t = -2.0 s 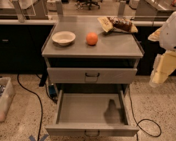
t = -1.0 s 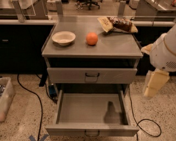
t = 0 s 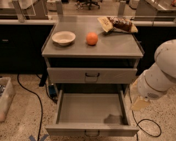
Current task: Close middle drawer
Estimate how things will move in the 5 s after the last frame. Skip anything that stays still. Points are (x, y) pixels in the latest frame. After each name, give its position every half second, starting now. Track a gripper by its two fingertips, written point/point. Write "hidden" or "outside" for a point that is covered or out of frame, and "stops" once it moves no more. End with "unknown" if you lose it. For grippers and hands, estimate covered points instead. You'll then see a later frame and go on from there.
robot gripper: (132, 88)/(132, 109) (131, 95)/(131, 100) (130, 98)/(130, 101) (128, 103)/(128, 106) (124, 113)/(124, 115) (118, 126)/(119, 128) (116, 130)/(117, 132) (113, 134)/(114, 136) (110, 140)/(110, 140) (108, 139)/(109, 140) (107, 139)/(107, 140)

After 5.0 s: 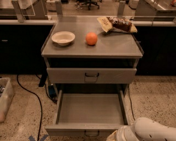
gray drawer with black handle: (92, 112) (92, 112) (92, 112) (92, 112) (92, 112) (92, 112) (92, 112) (92, 110) (92, 107) (92, 104) (92, 103)
robot gripper: (107, 139)/(107, 140) (104, 139)/(105, 140) (103, 136)/(104, 138) (103, 133)/(103, 136) (104, 133)/(104, 135) (103, 134)/(103, 136) (100, 139)/(100, 140) (99, 137)/(100, 139) (100, 133)/(100, 135) (101, 128)/(101, 131) (100, 126)/(101, 128)

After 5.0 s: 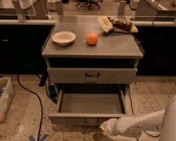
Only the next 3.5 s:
gray drawer with black handle: (92, 103) (92, 102) (91, 99) (91, 94) (91, 93) (91, 90) (91, 88) (91, 86)
robot gripper: (100, 126)/(101, 128) (100, 120)/(100, 123) (99, 115)/(100, 118) (99, 109)/(99, 111) (98, 107)/(99, 109) (98, 104)/(98, 106) (97, 101)/(97, 103) (97, 99)/(98, 101)

